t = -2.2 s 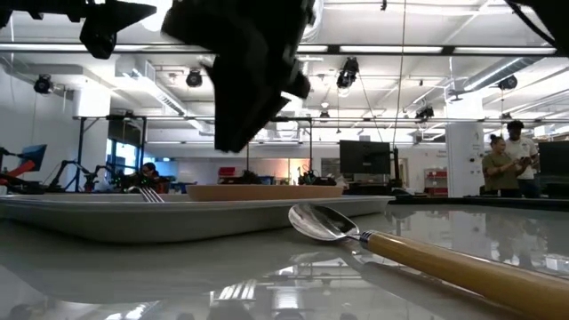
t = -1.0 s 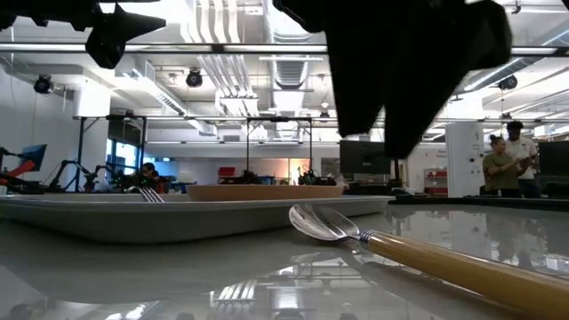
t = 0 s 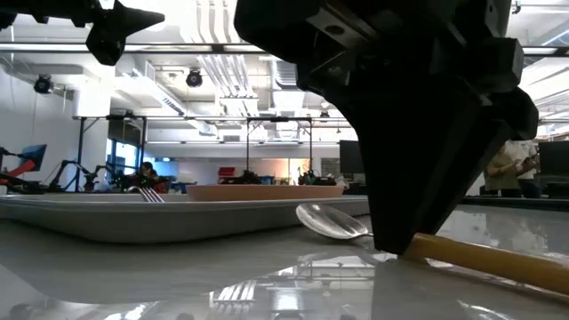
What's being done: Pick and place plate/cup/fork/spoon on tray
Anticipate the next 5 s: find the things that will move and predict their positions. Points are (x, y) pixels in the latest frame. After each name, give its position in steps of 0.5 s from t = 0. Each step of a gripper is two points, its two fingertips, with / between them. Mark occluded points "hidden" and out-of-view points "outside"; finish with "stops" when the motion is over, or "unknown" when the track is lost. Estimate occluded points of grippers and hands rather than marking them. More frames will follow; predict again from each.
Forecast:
metal spoon with wooden handle: (437, 248) (434, 215) (407, 111) (312, 115) (220, 114) (176, 137) (167, 160) (168, 168) (165, 176) (154, 187) (144, 197)
robot's left gripper: (159, 11)/outside (160, 10)/outside (160, 10)/outside (160, 9)/outside (159, 7)/outside (159, 7)/outside (159, 7)/outside (159, 7)/outside (159, 7)/outside (159, 8)/outside outside
robot's right gripper: (394, 264)/(410, 262) (432, 232)/(435, 232) (380, 123)/(383, 125) (270, 124)/(273, 126) (190, 113)/(193, 116) (154, 123)/(156, 125) (158, 165)/(160, 166) (162, 170)/(166, 172) (156, 168)/(170, 175) (193, 127)/(207, 135) (303, 69)/(304, 69)

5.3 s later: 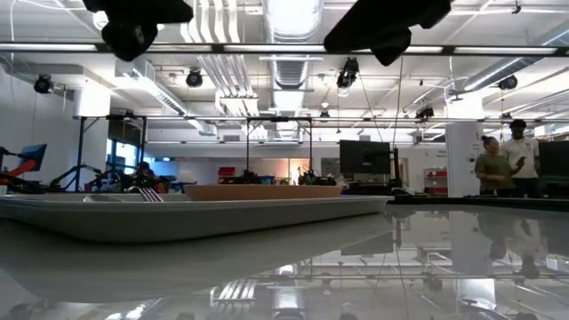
robot's left gripper: (187, 12)/(187, 12) (111, 106)/(111, 106) (110, 182)/(110, 182) (101, 203)/(101, 203) (105, 206)/(105, 206) (150, 142)/(150, 142) outside outside stops
robot's right gripper: (322, 43)/(322, 43) (362, 8)/(362, 8) (366, 14)/(366, 14) (366, 15)/(366, 15) (366, 15)/(366, 15) (384, 34)/(384, 34) outside outside outside outside outside

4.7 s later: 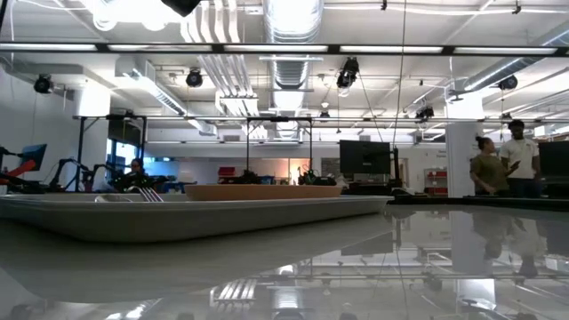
blue textured translucent cup: hidden hidden (532, 84) (408, 84) (284, 84) (202, 97) (163, 117) (147, 131) (131, 145) (121, 154) (119, 156)
robot's right gripper: outside outside (554, 28)/(554, 28) (355, 22)/(355, 22) (271, 50)/(271, 50) (203, 74)/(203, 74) (172, 102)/(172, 102) (137, 105)/(137, 105) (134, 137)/(134, 137) (139, 140)/(139, 140) (138, 144)/(138, 140)

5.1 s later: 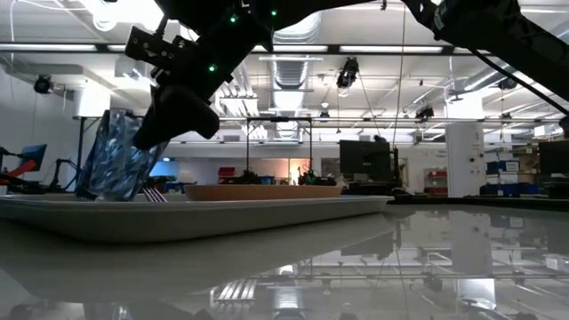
blue textured translucent cup: (118, 156) (116, 158) (113, 159) (112, 160) (111, 160) (111, 160) (111, 160) (99, 160) stops
robot's right gripper: (139, 145)/(139, 140) (135, 142)/(135, 135) (129, 138)/(130, 130) (121, 128)/(124, 121) (119, 117)/(123, 111) (170, 109)/(171, 107) (153, 131)/(153, 131) (141, 124)/(141, 124) (164, 64)/(164, 64) (258, 19)/(258, 19) (378, 26)/(378, 26)

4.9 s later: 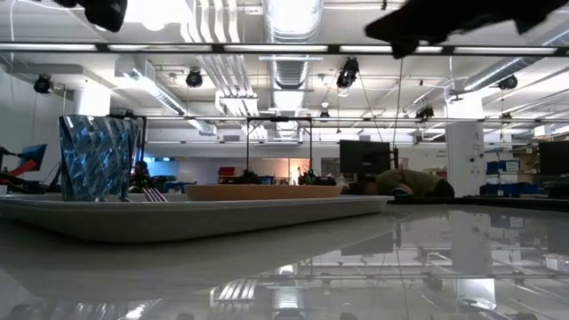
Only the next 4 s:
robot's left gripper: outside (117, 12)/(117, 12) (110, 46)/(110, 46) (113, 58)/(113, 58) (114, 62)/(114, 62) stops
robot's right gripper: (358, 26)/(358, 26) (435, 32)/(435, 32) (454, 56)/(454, 56) (457, 74)/(457, 74) (455, 83)/(455, 83) stops

